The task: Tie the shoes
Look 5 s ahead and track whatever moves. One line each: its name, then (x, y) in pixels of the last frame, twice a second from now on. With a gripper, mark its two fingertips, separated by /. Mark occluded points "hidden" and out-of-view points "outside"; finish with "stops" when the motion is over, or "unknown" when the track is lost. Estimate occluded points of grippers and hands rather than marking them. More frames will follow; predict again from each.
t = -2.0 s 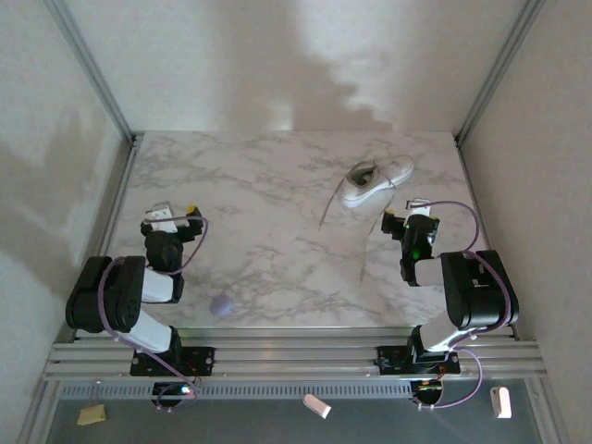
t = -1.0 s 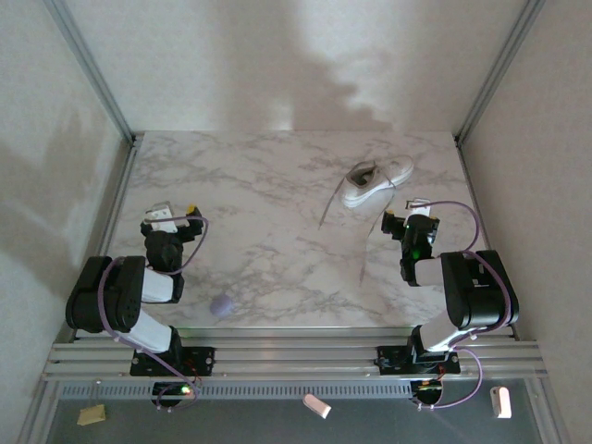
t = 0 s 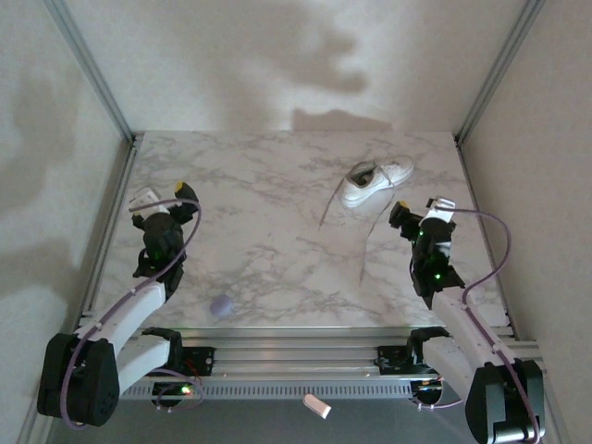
white sneaker with laces: (376, 181) (376, 181) (376, 181) (376, 181) (376, 181) (376, 185) (376, 192) (376, 199) (375, 201) (366, 199) (340, 197)
robot's left gripper: (147, 202)/(178, 184) (168, 215)/(194, 196) (228, 224)/(257, 217) (248, 225)/(277, 221) (246, 224)/(276, 220) (261, 222)/(289, 219) (296, 214)/(320, 215) (310, 211)/(331, 214) (322, 212)/(331, 213) (309, 201)/(309, 201) (239, 175)/(239, 175)
robot's right gripper: (404, 204)/(436, 215) (386, 213)/(413, 225) (370, 196)/(389, 205) (365, 178)/(379, 188) (364, 181)/(375, 188) (374, 189)/(376, 191) (381, 204)/(382, 205) (383, 208)/(385, 209) (382, 207)/(384, 208) (378, 204)/(380, 204) (342, 208)/(344, 208)

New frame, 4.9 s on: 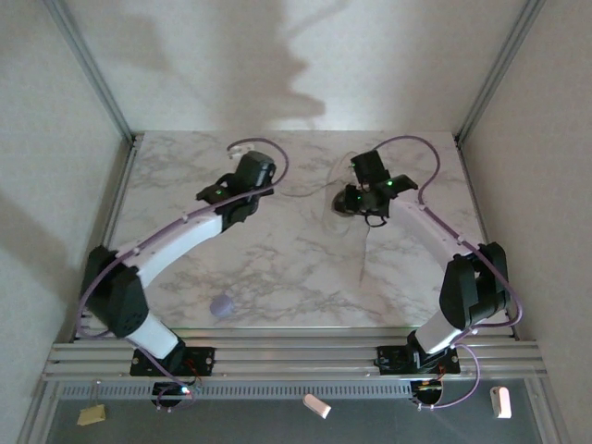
white sneaker with laces: (344, 194) (321, 209) (298, 223) (293, 226) stops
robot's left gripper: (254, 172)/(254, 172) (197, 177)/(197, 177) (197, 188)/(197, 188) (198, 186)/(198, 186) (213, 176)/(213, 176) (221, 174)/(221, 174) (219, 175)/(219, 175) (211, 174)/(211, 174) (197, 166)/(197, 166) (186, 164)/(186, 164) (191, 165)/(191, 165)
robot's right gripper: (352, 204)/(354, 204) (311, 223)/(313, 223) (303, 232)/(305, 232) (291, 218)/(310, 216) (365, 242)/(384, 245) (364, 256)/(378, 259) (372, 255)/(372, 255) (363, 197)/(363, 197) (306, 151)/(307, 151) (248, 184)/(249, 184) (230, 211)/(231, 211)

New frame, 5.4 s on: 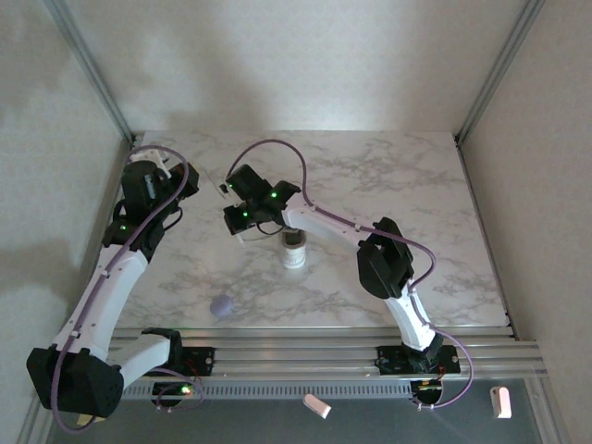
robot's left gripper: (191, 167)/(191, 167) (192, 168)/(192, 168) (202, 173)/(202, 173) (225, 200)/(225, 200) (223, 236)/(223, 236) (216, 253)/(216, 253) (211, 265)/(211, 265) (210, 266)/(210, 266) (209, 265)/(209, 265) (206, 242)/(206, 242) (204, 222)/(204, 222)
robot's right gripper: (230, 223)/(231, 222) (225, 226)/(235, 222) (255, 200)/(268, 195) (269, 207)/(281, 202) (251, 205)/(260, 200) (223, 229)/(230, 224) (221, 244)/(228, 240) (222, 247)/(229, 241) (227, 244)/(228, 243) (220, 231)/(220, 231) (224, 192)/(225, 191)

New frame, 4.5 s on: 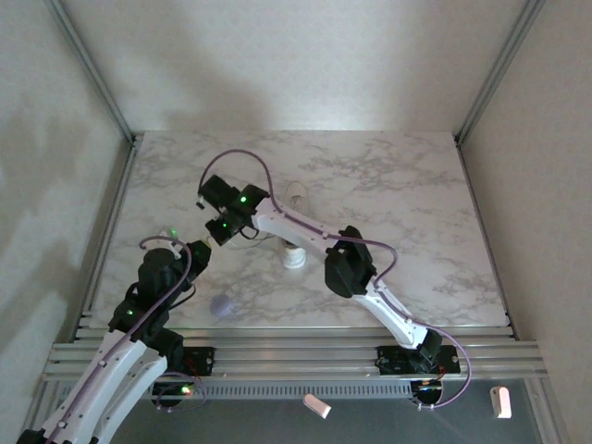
robot's left gripper: (206, 243)/(206, 243) (204, 222)/(204, 222) (185, 213)/(185, 213) (182, 212)/(182, 212) (165, 217)/(189, 197) (208, 194)/(230, 198) (243, 211)/(263, 233) (272, 212)/(286, 235) (282, 212)/(290, 229) (287, 222)/(292, 232) (285, 222)/(285, 222)
robot's right gripper: (220, 232)/(220, 232) (224, 192)/(225, 191) (253, 190)/(253, 190) (261, 202)/(262, 202) (260, 204)/(260, 204) (276, 216)/(276, 215) (287, 219)/(287, 219) (287, 227)/(288, 227) (289, 232)/(289, 232) (289, 235)/(289, 234) (292, 235)/(298, 226)

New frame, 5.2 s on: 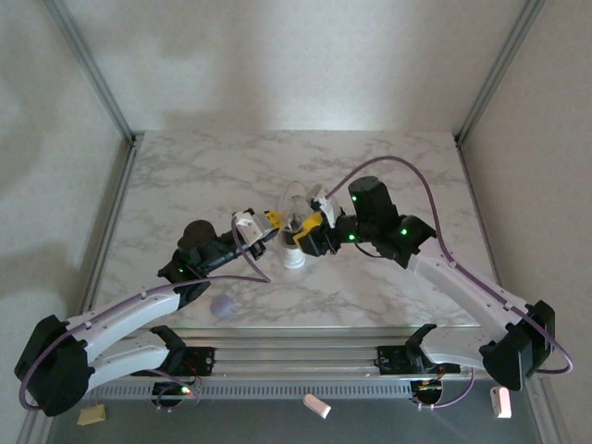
robot's left gripper: (283, 217)/(283, 217) (282, 217)/(282, 217) (280, 217)/(280, 217) (276, 214)/(286, 229) (290, 221)/(298, 238) (299, 219)/(303, 226) (302, 224)/(302, 224) (282, 206)/(282, 206) (259, 188)/(259, 188) (256, 190)/(256, 190) (253, 191)/(253, 191)
robot's right gripper: (295, 240)/(303, 227) (285, 238)/(295, 216) (288, 230)/(288, 229) (296, 228)/(296, 227) (305, 228)/(305, 227) (307, 230)/(308, 229) (305, 233)/(305, 232) (310, 221)/(321, 210) (304, 222)/(319, 223) (301, 221)/(311, 224) (302, 220)/(302, 220)

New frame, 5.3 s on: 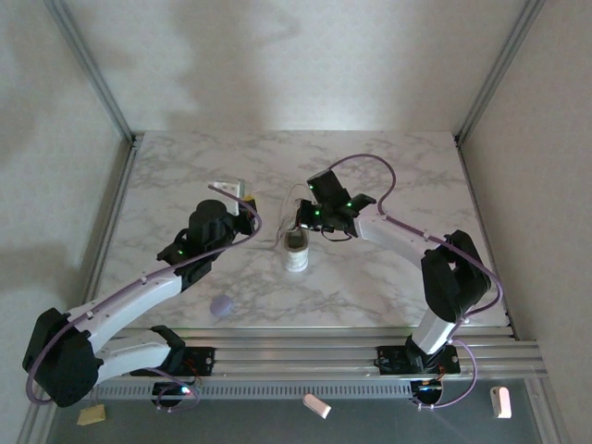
robot's left gripper: (252, 198)/(252, 198) (259, 214)/(259, 214) (252, 210)/(252, 210) (244, 204)/(244, 204) (240, 206)/(240, 206) (240, 205)/(240, 205) (241, 208)/(241, 208) (270, 212)/(270, 212) (279, 223)/(279, 223) (283, 230)/(283, 230) (287, 232)/(287, 232)
robot's right gripper: (299, 220)/(300, 220) (297, 220)/(299, 221) (297, 216)/(311, 214) (274, 232)/(282, 218) (282, 235)/(288, 221) (288, 227)/(289, 225) (284, 224)/(284, 223) (292, 229)/(292, 229) (291, 228)/(292, 227) (292, 222)/(293, 222) (291, 222)/(291, 221)

